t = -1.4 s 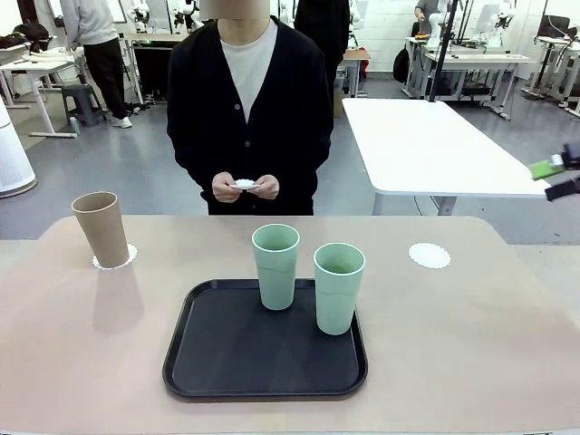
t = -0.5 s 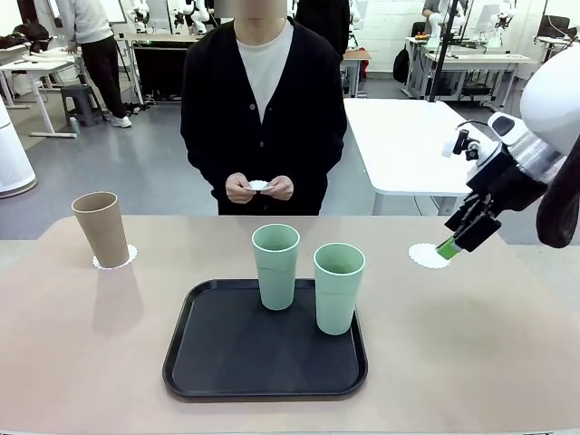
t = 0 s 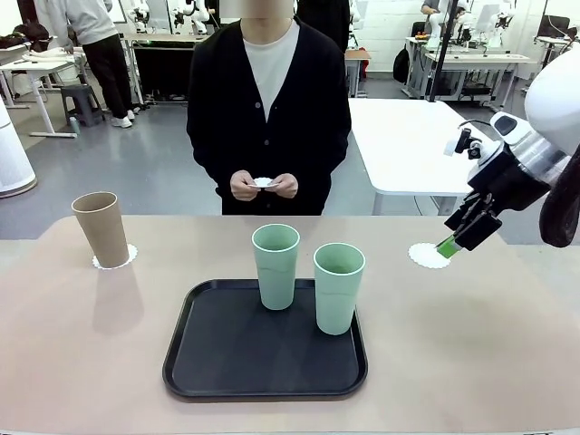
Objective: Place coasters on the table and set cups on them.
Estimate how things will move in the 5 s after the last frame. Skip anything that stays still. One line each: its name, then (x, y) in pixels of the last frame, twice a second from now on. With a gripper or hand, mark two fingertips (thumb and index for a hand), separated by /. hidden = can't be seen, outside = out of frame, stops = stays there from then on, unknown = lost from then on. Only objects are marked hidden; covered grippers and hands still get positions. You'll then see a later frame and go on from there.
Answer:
robot's right gripper: (450, 227)/(442, 252) (420, 207)/(424, 241) (385, 235)/(391, 268) (389, 242)/(396, 273) (389, 243)/(396, 273) (389, 255)/(409, 283) (377, 262)/(391, 292) (362, 267)/(374, 298) (352, 272)/(363, 303) (345, 278)/(356, 309) (334, 281)/(347, 312)

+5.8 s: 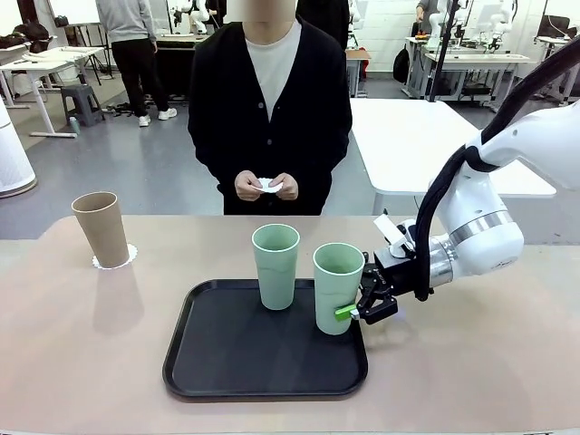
light green plastic cup: (337, 287) (337, 287) (355, 256) (361, 226) (367, 196) (415, 183) (463, 170) (461, 175) (459, 179) (454, 187) (452, 206)
robot's right gripper: (321, 285)/(333, 314) (319, 287)/(328, 309) (336, 258)/(344, 285) (350, 195)/(357, 222) (349, 195)/(355, 222) (388, 180)/(395, 202) (445, 170)/(450, 185) (457, 167)/(461, 182) (456, 168)/(461, 183) (438, 186)/(444, 203) (435, 203)/(444, 220)

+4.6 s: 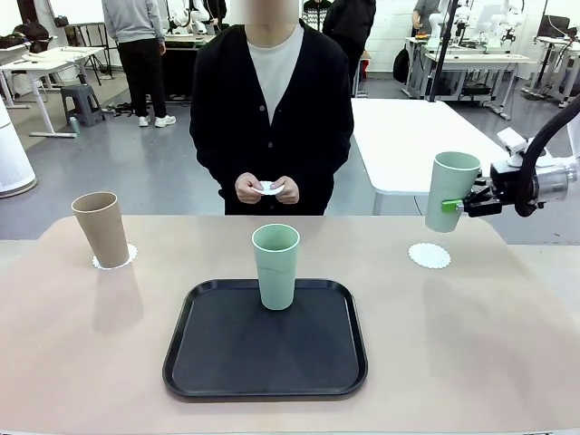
light green plastic cup: (450, 191) (452, 209) (450, 215) (449, 216) (443, 220) (441, 223) (440, 225) stops
robot's right gripper: (435, 189)/(442, 206) (435, 207)/(446, 223) (433, 213)/(444, 230) (434, 213)/(445, 230) (425, 217)/(436, 236) (426, 218)/(438, 236) (423, 221)/(435, 239) (422, 222)/(434, 239) (422, 224)/(434, 240) (423, 224)/(435, 241) (425, 228)/(439, 246)

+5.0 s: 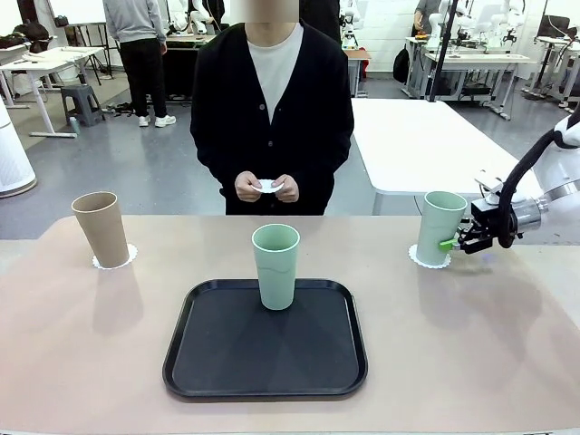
robot's right gripper: (425, 228)/(439, 246) (430, 231)/(444, 249) (449, 232)/(462, 249) (498, 210)/(504, 227) (540, 189)/(525, 201) (542, 205)/(518, 214) (549, 198)/(525, 207) (548, 198)/(524, 207) outside/(578, 182) outside outside

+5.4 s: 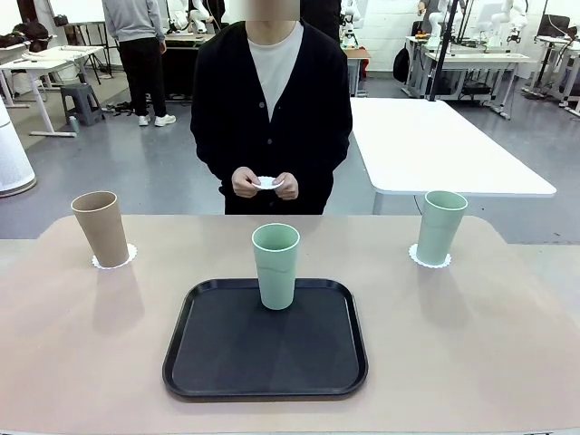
white scalloped paper coaster: (266, 183) hidden hidden (270, 250) stops
hand on the left: (259, 182)/(259, 189) (256, 210)/(258, 219) (254, 237)/(256, 248) (266, 216)/(261, 224) (275, 179)/(278, 188) (270, 191)/(270, 198) (265, 202)/(261, 209) (260, 213)/(253, 220) outside outside outside
hand on the right: (273, 182)/(275, 189) (268, 174)/(266, 185) (263, 166)/(256, 180) (260, 166)/(255, 179) (251, 168)/(251, 179) (261, 183)/(264, 192) (271, 198)/(277, 206) (281, 213)/(290, 220) outside outside outside
robot's right gripper: outside outside outside outside outside outside outside (500, 167)/(486, 170) (411, 217)/(396, 233) (417, 231)/(407, 247) (416, 231)/(405, 247)

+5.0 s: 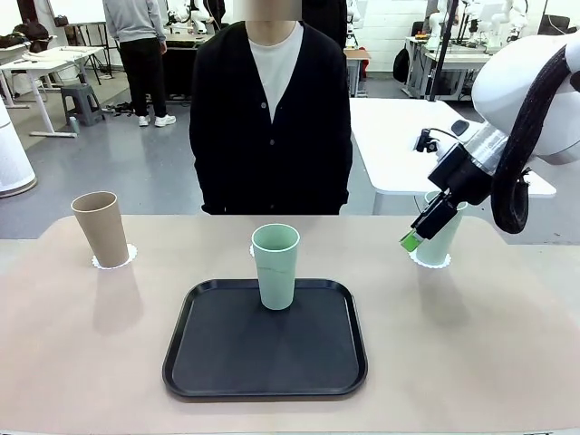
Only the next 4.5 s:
robot's right gripper: (416, 231)/(405, 247) (379, 222)/(376, 248) (336, 217)/(336, 247) (338, 231)/(343, 260) (332, 242)/(338, 270) (331, 242)/(337, 271) (331, 242)/(337, 271) (318, 245)/(320, 274) (302, 256)/(305, 285) (297, 259)/(299, 287)

